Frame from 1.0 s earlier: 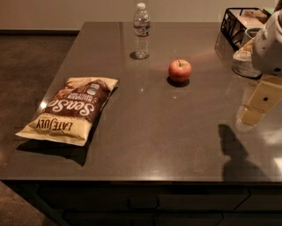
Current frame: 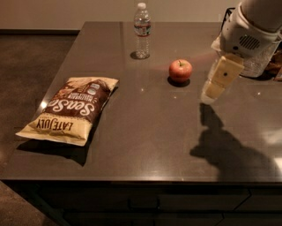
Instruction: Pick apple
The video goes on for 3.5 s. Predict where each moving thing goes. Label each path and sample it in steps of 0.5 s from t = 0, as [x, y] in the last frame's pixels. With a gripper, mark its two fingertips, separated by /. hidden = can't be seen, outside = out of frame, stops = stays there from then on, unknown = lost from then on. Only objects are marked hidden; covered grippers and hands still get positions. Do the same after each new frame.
red apple: [180, 71] [180, 71] [180, 71] [180, 71] [180, 71] [179, 71] [178, 57] [178, 44]
robot gripper: [206, 102]/[214, 46] [189, 91]/[202, 48] [173, 81]/[190, 50] [169, 82]/[188, 54] [166, 83]/[186, 58] [170, 79]/[182, 63] [170, 66]/[181, 50] [170, 54]/[181, 38]

